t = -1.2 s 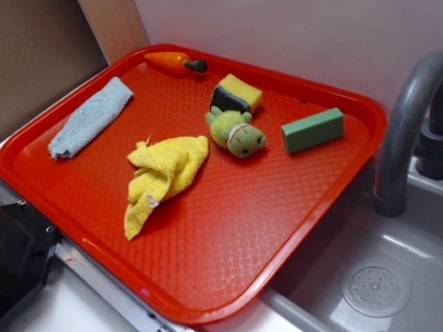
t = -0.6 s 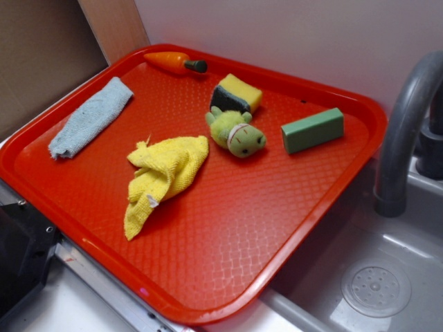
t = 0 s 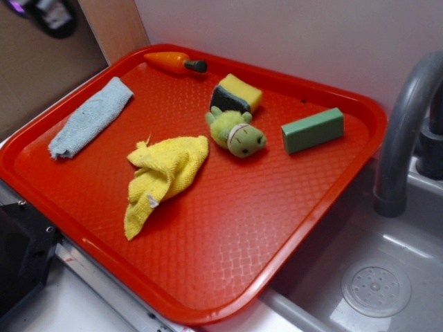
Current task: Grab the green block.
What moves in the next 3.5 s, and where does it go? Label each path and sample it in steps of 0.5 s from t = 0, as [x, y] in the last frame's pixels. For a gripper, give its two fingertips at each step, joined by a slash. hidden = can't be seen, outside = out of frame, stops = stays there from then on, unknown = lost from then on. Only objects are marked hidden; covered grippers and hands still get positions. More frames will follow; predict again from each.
green block: [313, 131] [313, 131] [313, 131] [313, 131] [313, 131] [311, 130] [286, 117] [221, 68]
robot's right gripper: [48, 4]/[74, 17] [185, 76]/[210, 107] [241, 92]/[270, 125] [269, 102]/[298, 136] [293, 121]/[318, 155] [308, 129]/[321, 148] [282, 121]/[294, 140] [219, 65]/[234, 80]

